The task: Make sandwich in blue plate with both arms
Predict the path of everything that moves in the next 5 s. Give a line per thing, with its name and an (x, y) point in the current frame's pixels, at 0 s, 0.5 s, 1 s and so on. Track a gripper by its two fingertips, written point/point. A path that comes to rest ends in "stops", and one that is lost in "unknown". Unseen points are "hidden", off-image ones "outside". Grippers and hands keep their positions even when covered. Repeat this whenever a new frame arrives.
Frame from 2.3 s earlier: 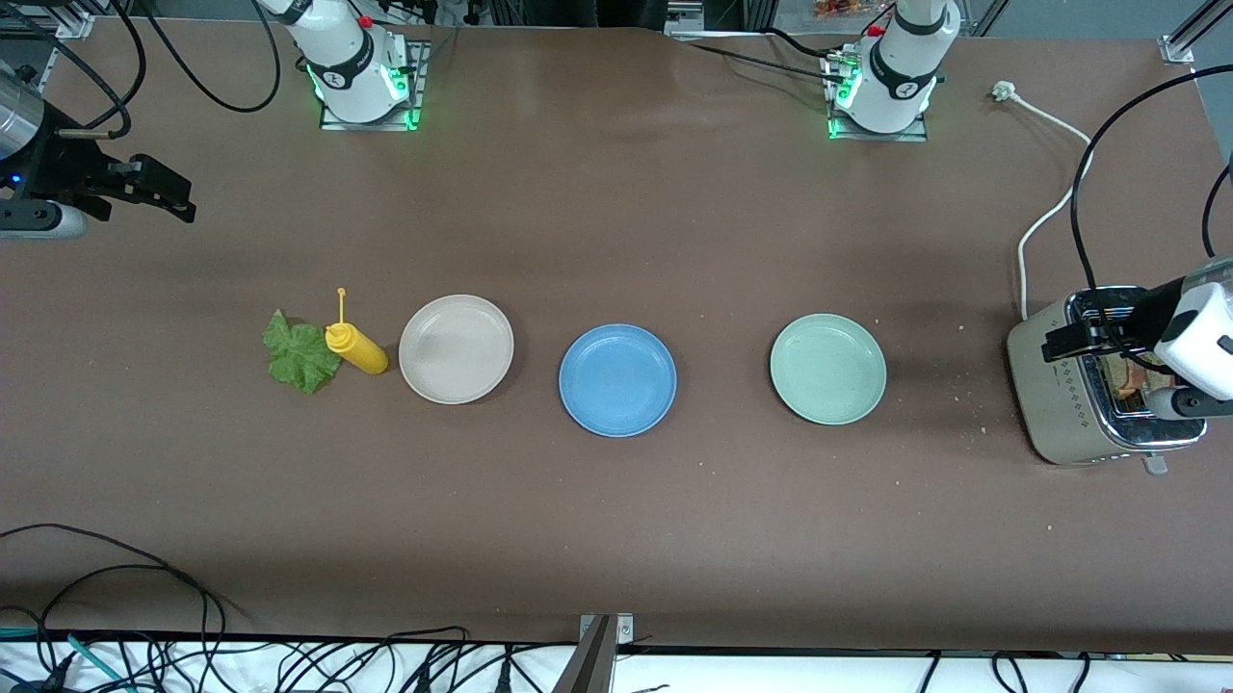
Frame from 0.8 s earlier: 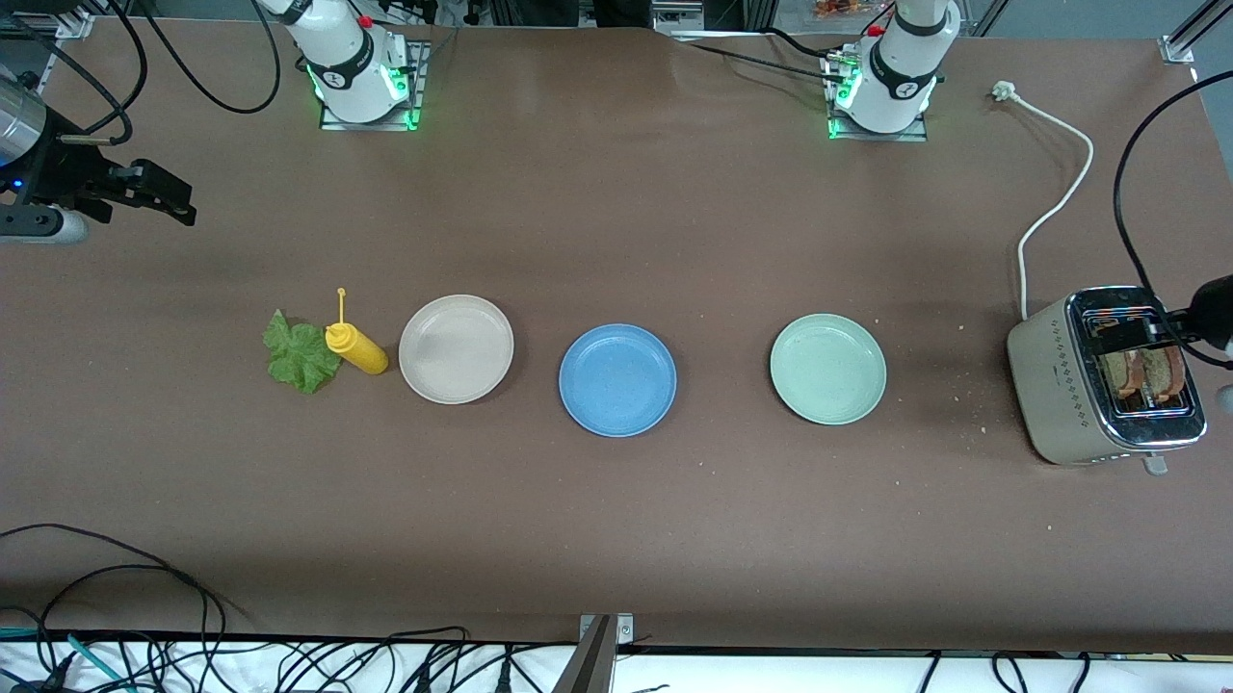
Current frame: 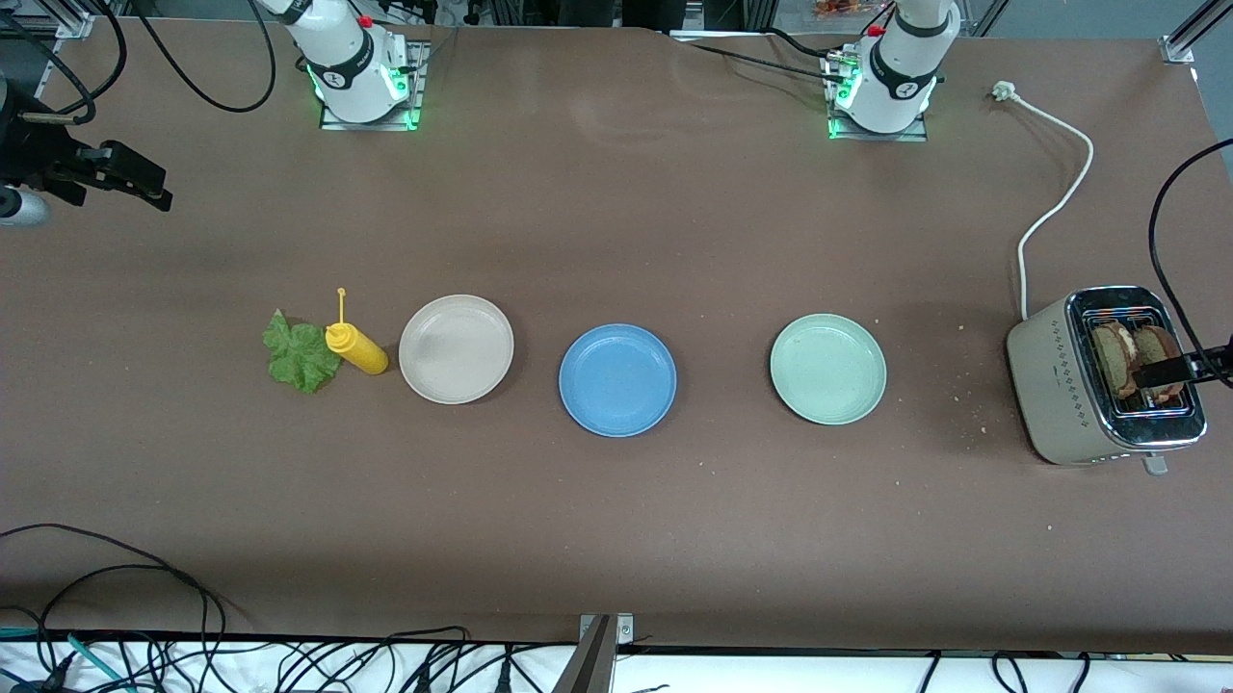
robot's left gripper: (1145, 373)/(1216, 360) (1123, 389)/(1188, 376) (1101, 374)/(1163, 362) (1100, 374)/(1167, 364) (1118, 357)/(1192, 350) (1124, 351)/(1198, 343) (1121, 347)/(1195, 339) (1120, 345)/(1194, 337) (1129, 351)/(1200, 340) (1105, 369)/(1165, 360) (1103, 368)/(1162, 359)

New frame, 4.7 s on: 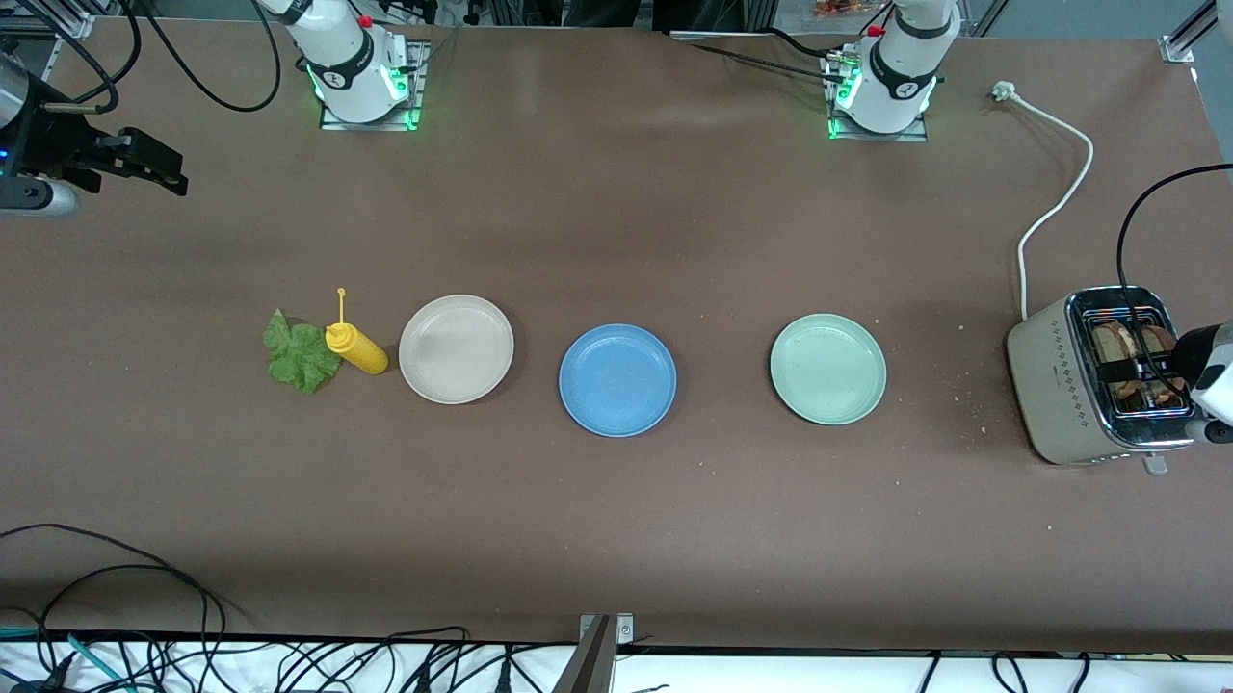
slice of bread: (1115, 360) (1115, 360) (1115, 360) (1115, 360) (1130, 357) (1121, 348) (1036, 338) (952, 328) (846, 329) (738, 331) (676, 343)
robot's left gripper: (1104, 369)/(1165, 360) (1099, 368)/(1155, 359) (1101, 362)/(1128, 358) (1118, 359)/(1127, 358) (1144, 352)/(1151, 351) (1165, 334)/(1173, 333) (1134, 316)/(1141, 316) (993, 317)/(997, 316) (869, 303)/(873, 303) (749, 320)/(753, 320) (680, 340)/(683, 338)

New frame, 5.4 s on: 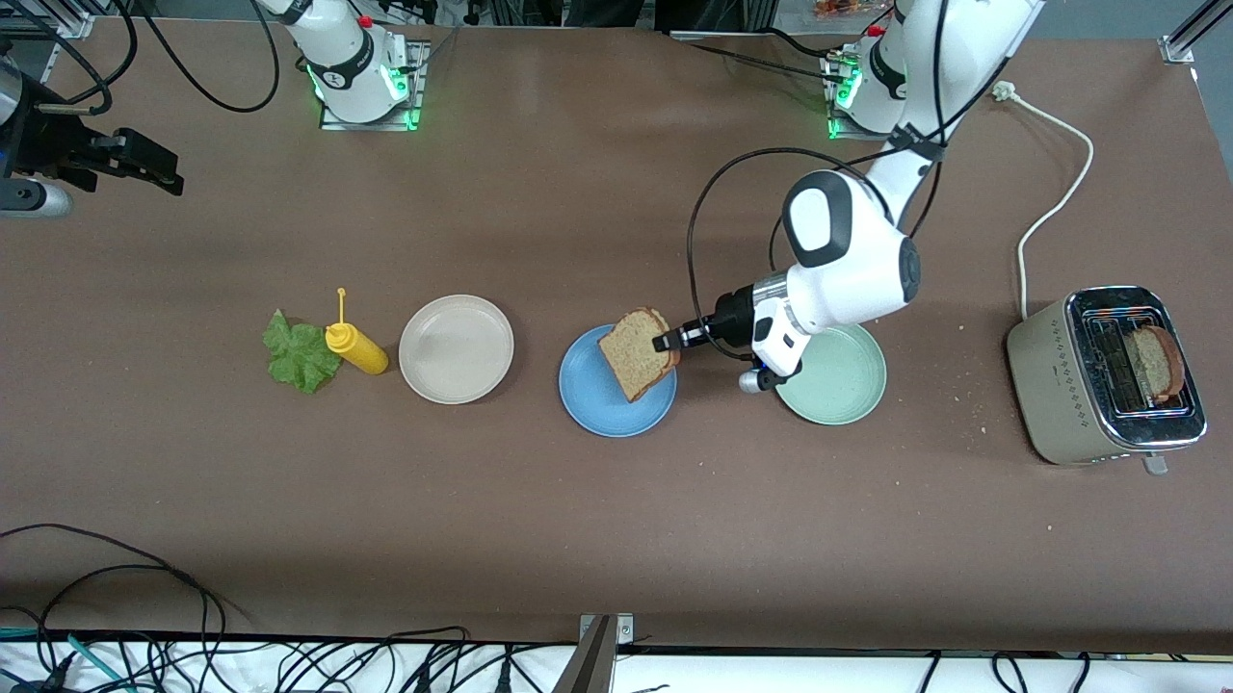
slice of bread: (640, 354) (621, 359) (611, 361) (606, 366) (603, 373) (608, 373) (613, 375) (620, 377) stops
robot's left gripper: (650, 344)/(654, 343) (627, 349)/(631, 348) (622, 351)/(625, 350) (615, 354)/(618, 353) (610, 361)/(615, 360) (604, 364)/(625, 357) (605, 367)/(639, 358) (614, 369)/(651, 363) (647, 371)/(687, 366) (747, 355)/(795, 349) (869, 347)/(922, 337)
robot's right gripper: (97, 184)/(176, 187) (97, 184)/(176, 187) (98, 181)/(178, 184) (98, 181)/(178, 184) (99, 181)/(178, 184) (99, 180)/(178, 184) (107, 187)/(185, 190) (113, 198)/(189, 201) (115, 204)/(191, 207) (134, 264)/(204, 268) (193, 326)/(253, 326)

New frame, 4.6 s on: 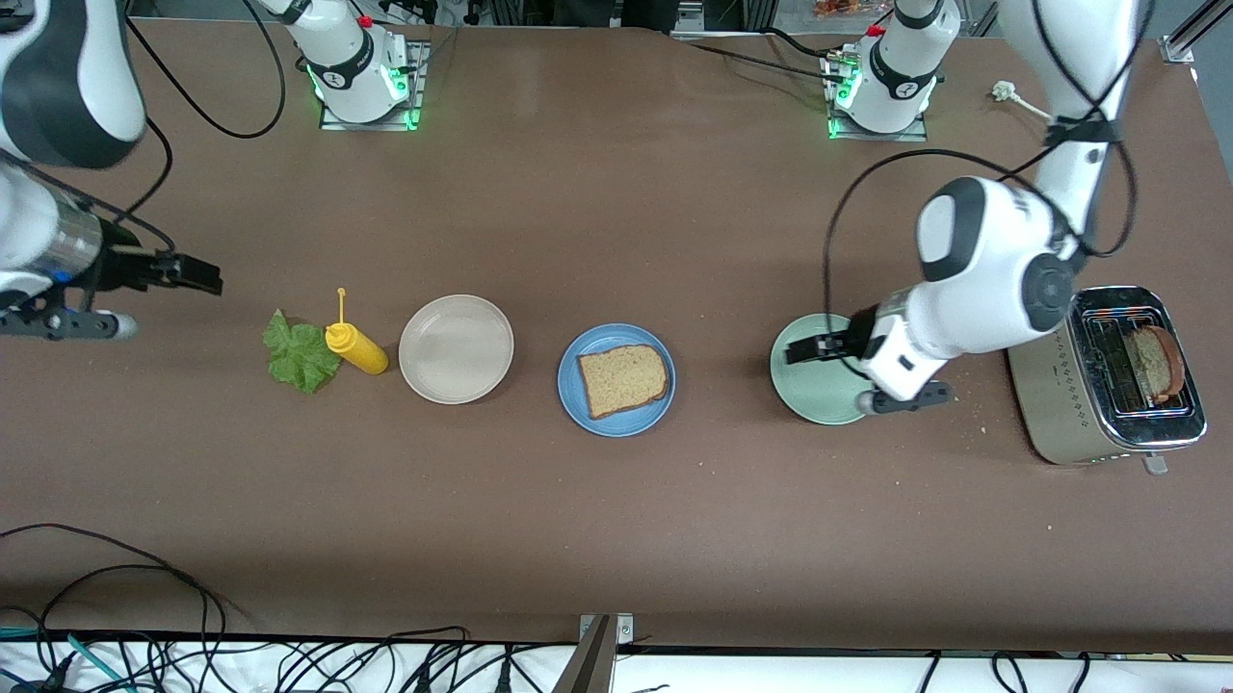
green lettuce leaf: (300, 354) (300, 354) (300, 355) (299, 356) (287, 351) (247, 344) (288, 328) (375, 338) (496, 367) (577, 387) (617, 385)
robot's left gripper: (779, 355)/(829, 348) (888, 347)/(943, 337) (985, 354)/(1048, 339) (1030, 360)/(1099, 343) (1042, 356)/(1112, 342) (1045, 350)/(1116, 338) (1035, 345)/(1107, 338) stops
robot's right gripper: (147, 283)/(215, 287) (206, 329)/(263, 328) (246, 338)/(297, 337) (265, 337)/(299, 337) (276, 340)/(281, 340) (226, 333)/(232, 333) (232, 311)/(238, 311) (353, 307)/(358, 308) (488, 349)/(492, 350) (579, 368)/(582, 370) (615, 362)/(620, 366)

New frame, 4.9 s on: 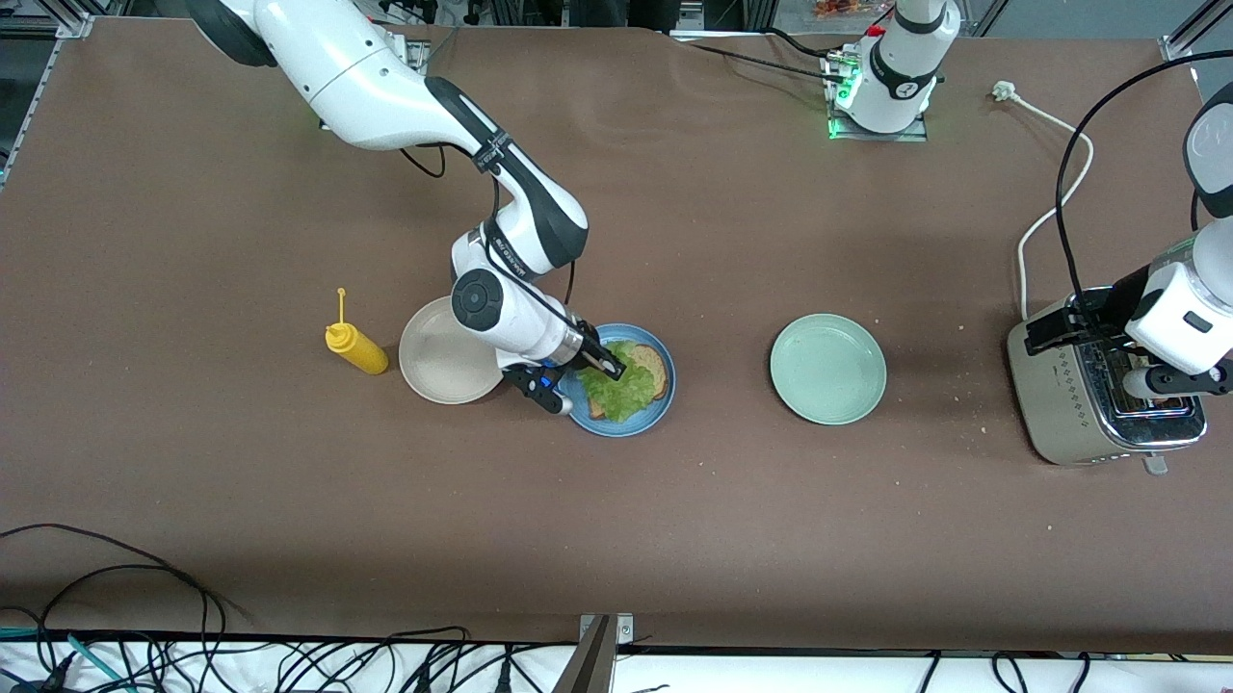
robot's right gripper: (613, 363)/(618, 367) (605, 351)/(635, 371) (509, 333)/(562, 351) (358, 326)/(420, 327) (225, 304)/(285, 284) (211, 326)/(246, 286) (261, 362)/(275, 312) (313, 371)/(316, 318) (352, 359)/(349, 308) (364, 363)/(361, 315) (357, 371)/(355, 323)

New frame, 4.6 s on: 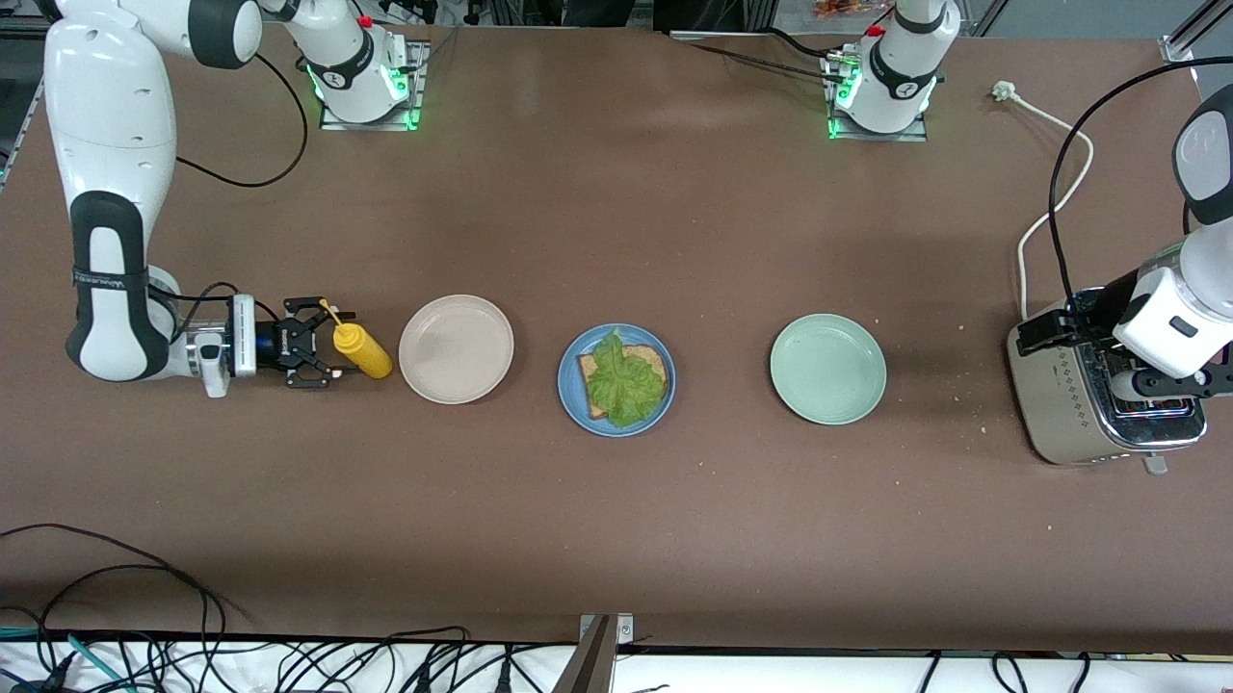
yellow mustard bottle: (360, 348) (360, 350) (359, 352) (345, 354) (331, 370) (419, 380) (480, 361) (506, 337) (501, 337) (432, 339) (363, 342)
robot's left gripper: (1024, 344)/(1096, 339) (1024, 344)/(1096, 339) (1024, 344)/(1096, 339) (1024, 344)/(1096, 339) (1023, 344)/(1095, 340) (1023, 345)/(1094, 340) (1028, 345)/(1099, 339) (1068, 344)/(1140, 338) (1192, 328)/outside (1194, 336)/outside (1187, 346)/outside
robot's right gripper: (358, 365)/(356, 317) (360, 376)/(359, 327) (376, 364)/(375, 343) (361, 357)/(360, 352) (337, 369)/(337, 367) (412, 384)/(413, 382) (479, 370)/(480, 368) (530, 345)/(530, 344) (517, 350)/(518, 349) (449, 360)/(449, 358) (371, 352)/(371, 350)

